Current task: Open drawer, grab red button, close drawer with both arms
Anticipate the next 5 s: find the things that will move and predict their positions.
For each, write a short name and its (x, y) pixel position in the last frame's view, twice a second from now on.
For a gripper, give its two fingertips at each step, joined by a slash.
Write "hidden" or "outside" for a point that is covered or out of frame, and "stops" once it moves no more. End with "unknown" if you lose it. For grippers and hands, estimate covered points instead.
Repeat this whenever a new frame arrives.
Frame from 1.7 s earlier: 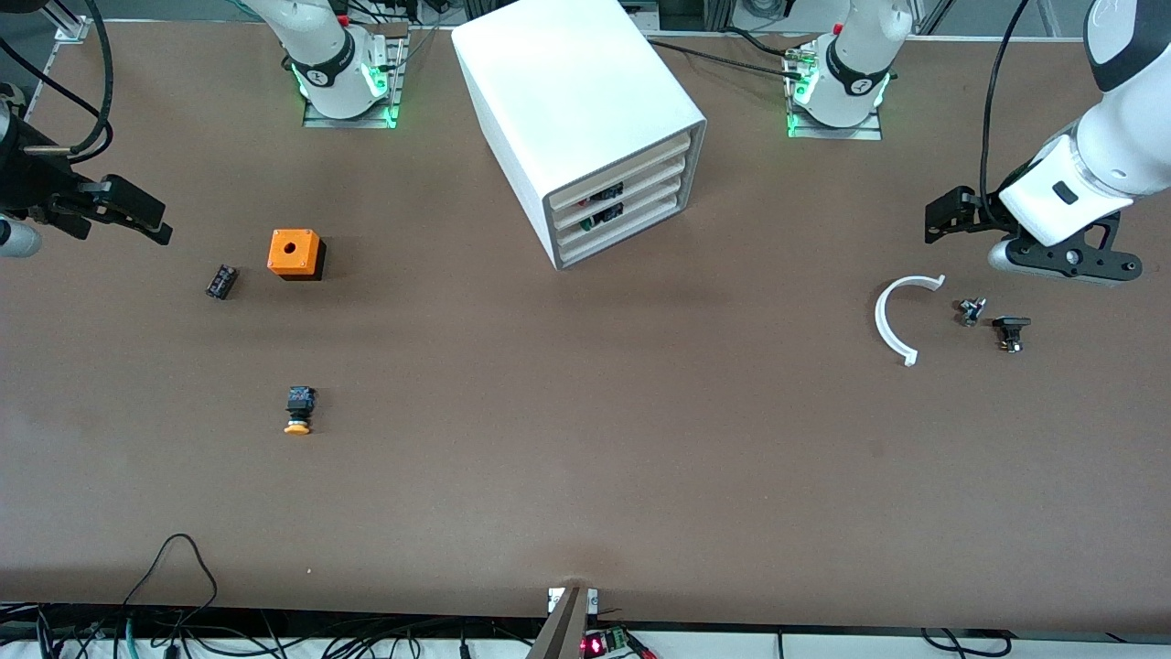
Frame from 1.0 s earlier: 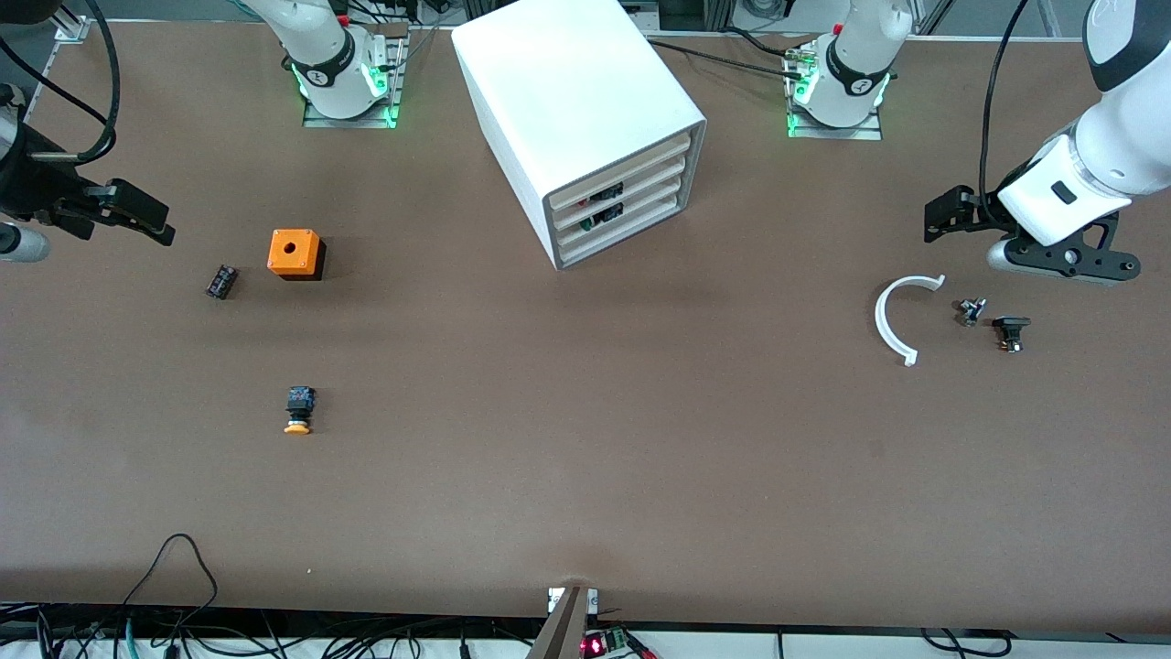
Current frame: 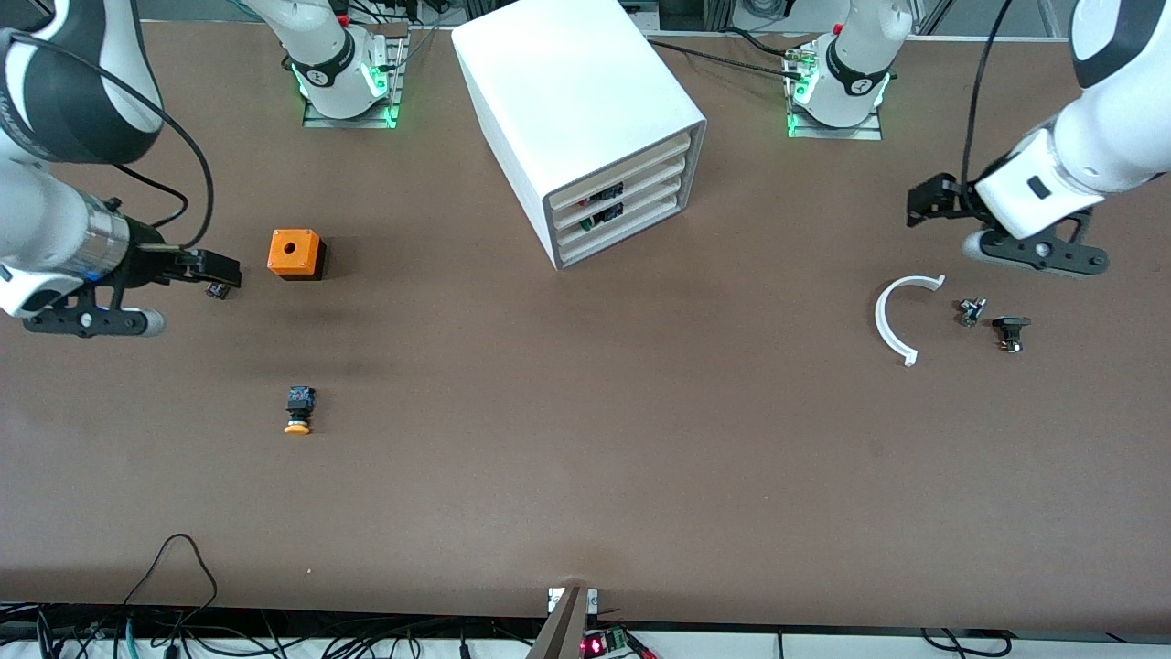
white drawer: (600, 139) (600, 139) (600, 139) (600, 139) (600, 139) (600, 139) (600, 139) (602, 146) (617, 177) (633, 208) (636, 214)
red push button: (600, 192) (600, 192) (600, 192) (600, 192) (600, 192) (600, 192) (600, 192) (602, 195) (617, 221) (634, 252) (637, 261)
robot's left gripper: (909, 220)/(977, 233) (837, 164)/(894, 186) (755, 192)/(792, 221) (694, 202)/(718, 236) (674, 200)/(684, 230) (650, 182)/(657, 204) (643, 175)/(647, 190) (643, 179)/(643, 184) (658, 208)/(659, 212) (683, 249)/(684, 254) (690, 262)/(692, 270)
robot's right gripper: (170, 278)/(235, 281) (194, 306)/(257, 309) (240, 305)/(298, 313) (294, 295)/(352, 310) (345, 289)/(401, 312) (388, 288)/(442, 317) (427, 290)/(477, 325) (447, 291)/(494, 329) (478, 287)/(522, 328) (535, 272)/(575, 314) (589, 256)/(623, 300)

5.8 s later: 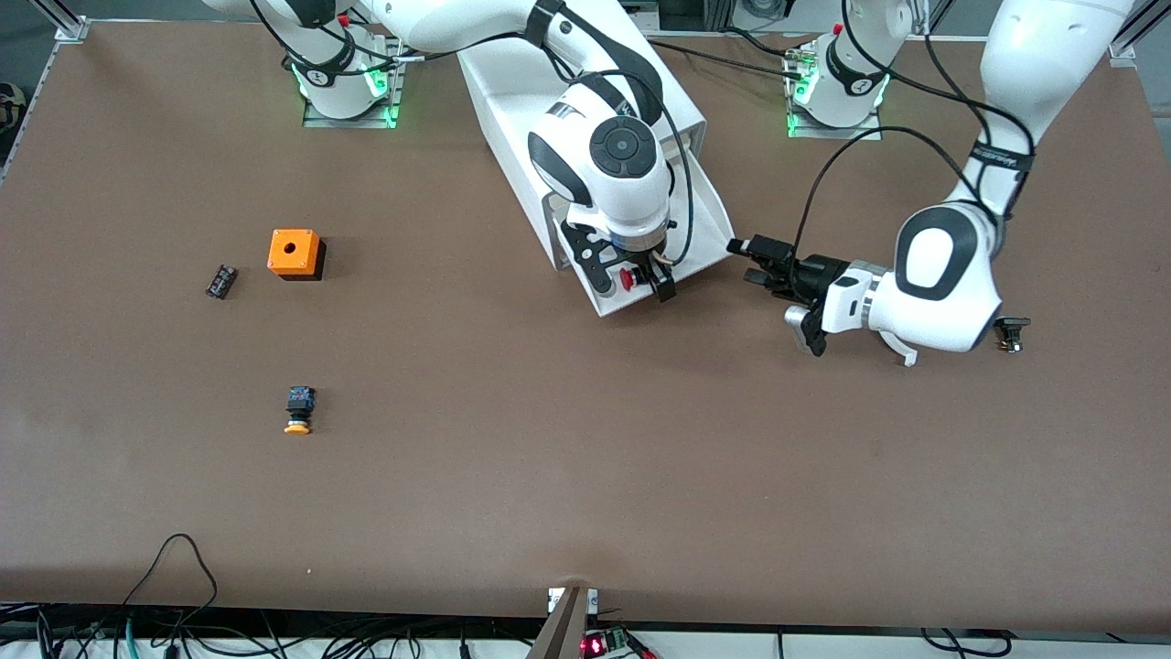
white drawer: (642, 225) (642, 225) (642, 225) (642, 225) (642, 225) (642, 225) (642, 225) (642, 225) (638, 216) (624, 190) (609, 158)
red push button: (642, 275) (635, 284) (627, 293) (602, 306) (498, 334) (380, 370) (347, 388) (350, 398) stops
robot's left gripper: (727, 246)/(743, 273) (760, 235)/(794, 256) (778, 238)/(828, 257) (830, 259)/(891, 279) (807, 295)/(873, 299) (727, 323)/(783, 308) (676, 319)/(724, 298) (659, 303)/(706, 283) (651, 291)/(697, 271) (634, 264)/(681, 246) (618, 240)/(664, 222)
robot's right gripper: (632, 250)/(658, 293) (641, 260)/(659, 289) (639, 270)/(650, 289) (605, 291)/(618, 311) (497, 313)/(520, 325) (359, 356)/(385, 356) (328, 387)/(350, 383) (334, 399)/(355, 395) (340, 401)/(360, 399) (300, 409)/(349, 404) (254, 384)/(311, 382)

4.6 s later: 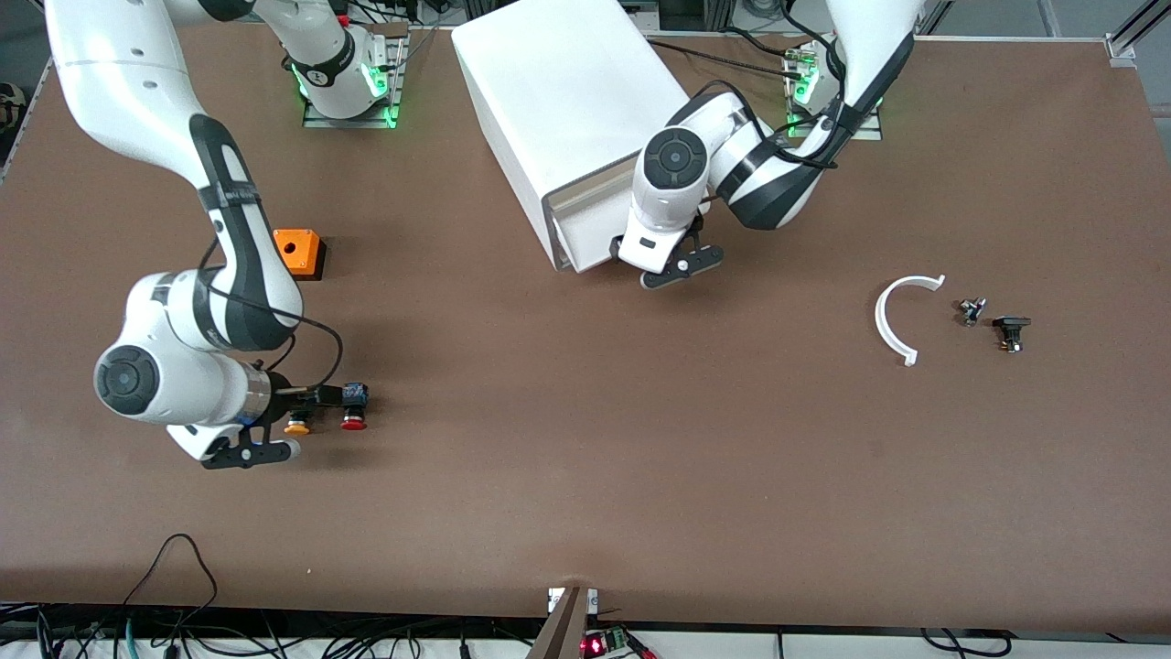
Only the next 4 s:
white drawer: (620, 183) (605, 149) (600, 139) stops
robot's left gripper: (629, 257)/(676, 238) (614, 233)/(660, 216) (605, 218)/(652, 201) (607, 218)/(653, 202) (633, 233)/(682, 216) (707, 257)/(767, 252) (798, 274)/(862, 280) (928, 254)/(1000, 270) (950, 220)/(1023, 236)
robot's right gripper: (284, 406)/(335, 401) (242, 373)/(302, 372) (188, 327)/(256, 327) (153, 283)/(226, 284) (118, 233)/(192, 237) (123, 210)/(197, 213) (123, 213)/(197, 216) (117, 213)/(191, 216) (111, 212)/(187, 214)

